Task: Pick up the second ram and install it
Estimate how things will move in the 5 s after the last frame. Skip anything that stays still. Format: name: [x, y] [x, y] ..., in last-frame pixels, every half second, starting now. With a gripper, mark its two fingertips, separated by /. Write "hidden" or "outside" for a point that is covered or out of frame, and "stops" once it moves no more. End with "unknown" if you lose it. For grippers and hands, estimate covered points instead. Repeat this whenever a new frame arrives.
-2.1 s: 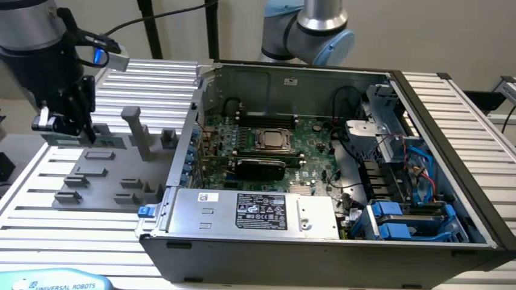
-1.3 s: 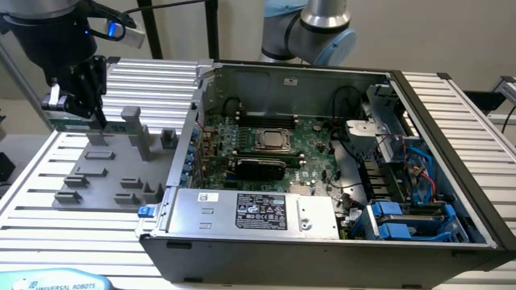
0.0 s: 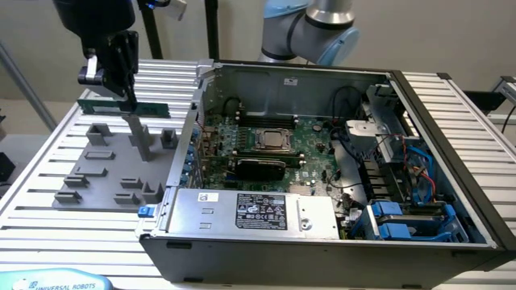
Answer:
green RAM stick: [123, 109] [137, 105] [152, 103] [167, 101] [183, 101] [199, 101] [214, 101] [227, 100] [238, 98] [248, 96] [257, 95]
gripper: [131, 107]/[131, 109] [145, 103]/[144, 105] [160, 102]/[160, 103] [175, 101]/[175, 103] [191, 102]/[191, 103] [207, 102]/[206, 103] [222, 101]/[221, 102] [234, 99]/[233, 100] [244, 97]/[244, 98] [254, 95]/[254, 97] [262, 94]/[262, 95]

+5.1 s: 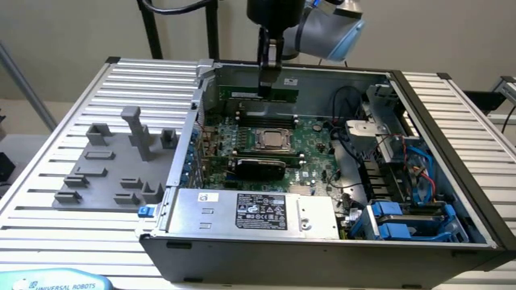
green RAM stick: [259, 94] [266, 94] [272, 95] [276, 96] [276, 96] [276, 96] [276, 97] [275, 100] [275, 102] [275, 105] [274, 109]
gripper: [264, 93]/[264, 95] [272, 93]/[272, 94] [277, 94]/[277, 95] [280, 95]/[280, 96] [280, 96]/[280, 97] [280, 96]/[280, 97] [280, 96]/[280, 97] [280, 97]/[280, 98] [279, 101]/[280, 102] [279, 105]/[279, 106] [278, 109]/[278, 110]

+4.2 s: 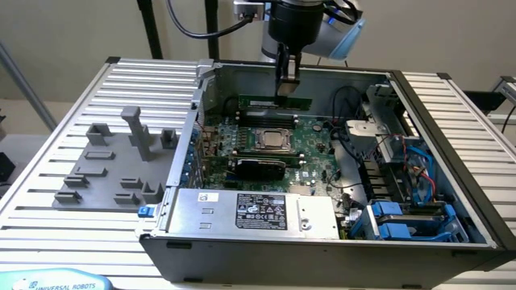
green RAM stick: [275, 103] [274, 107] [274, 110] [273, 114] [273, 117] [272, 120] [272, 124] [271, 128] [271, 131] [271, 134] [271, 136]
gripper: [279, 102]/[279, 104] [279, 106]/[279, 107] [278, 110]/[278, 111] [277, 114]/[278, 115] [277, 117]/[277, 119] [276, 121]/[276, 122] [276, 124]/[276, 126] [275, 128]/[275, 129] [275, 131]/[275, 133] [276, 134]/[276, 135] [276, 137]/[276, 138]

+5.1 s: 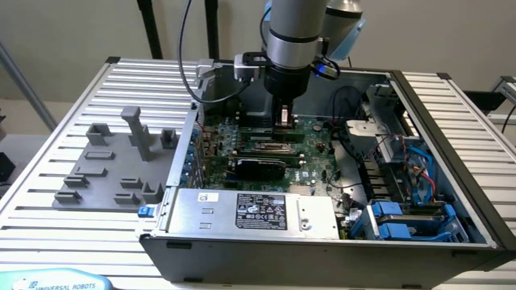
green RAM stick: [271, 137] [271, 140] [270, 142] [270, 144] [270, 145] [269, 147] stops
gripper: [276, 138]/[276, 139] [275, 141]/[275, 142] [274, 142]/[274, 144] [274, 144]/[274, 145] [274, 145]/[274, 146] [273, 146]/[273, 148] stops

